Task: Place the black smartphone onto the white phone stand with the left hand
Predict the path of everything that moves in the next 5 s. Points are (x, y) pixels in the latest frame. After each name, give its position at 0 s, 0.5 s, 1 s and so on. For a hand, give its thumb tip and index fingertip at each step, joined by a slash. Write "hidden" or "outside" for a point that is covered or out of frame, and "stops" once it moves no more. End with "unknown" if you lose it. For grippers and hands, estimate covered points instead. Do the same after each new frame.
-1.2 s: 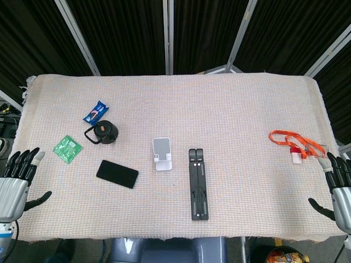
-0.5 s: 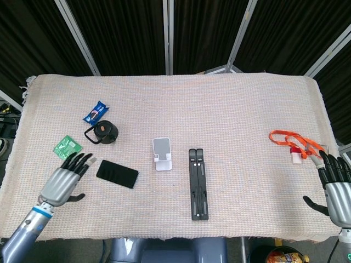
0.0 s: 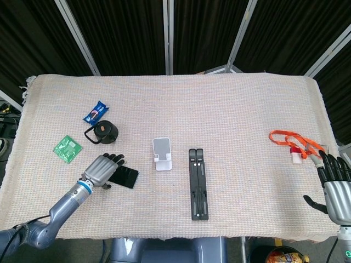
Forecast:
black smartphone: (117, 174) (117, 174) (117, 174) (126, 163) (143, 133) (147, 134) (156, 137) (161, 139) stops
left robot hand: (110, 186)/(124, 162) (110, 185)/(124, 163) (110, 185)/(122, 163) (112, 174)/(129, 151) (133, 137)/(157, 144) (135, 135)/(161, 141) (144, 136)/(170, 142) (148, 136)/(178, 144) (150, 134)/(188, 144) (153, 131)/(189, 133) (93, 156)/(97, 116)
right robot hand: (304, 196)/(311, 155) (305, 196)/(312, 156) (305, 196)/(312, 155) (307, 196)/(316, 155) (318, 193)/(331, 152) (325, 192)/(341, 152) (329, 192)/(346, 153) (330, 192)/(347, 154) (331, 192)/(347, 154) (329, 193)/(346, 154) (324, 195)/(342, 153)

